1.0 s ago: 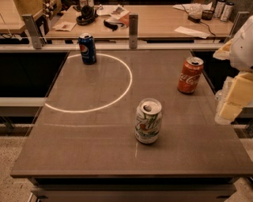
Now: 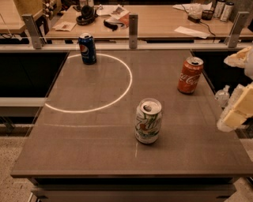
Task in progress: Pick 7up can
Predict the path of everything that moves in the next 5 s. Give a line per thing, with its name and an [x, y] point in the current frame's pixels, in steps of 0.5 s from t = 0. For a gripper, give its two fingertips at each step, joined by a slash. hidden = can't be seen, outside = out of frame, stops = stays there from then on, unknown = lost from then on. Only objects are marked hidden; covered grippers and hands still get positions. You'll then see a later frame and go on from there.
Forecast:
robot gripper: [225, 61]/[220, 127] [223, 74]/[216, 143] [221, 87]/[212, 158] [218, 98]/[207, 171] [213, 103]/[199, 177] [208, 105]/[193, 177] [203, 107]/[186, 176] [193, 108]/[177, 171] [182, 108]/[166, 166] [170, 106]/[155, 163] [161, 101]/[147, 157]

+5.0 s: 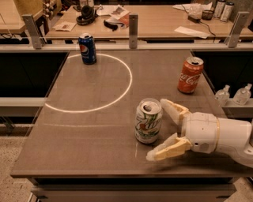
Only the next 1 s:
robot gripper: [161, 101]/[147, 157] [153, 103]/[141, 142] [145, 105]/[135, 128]

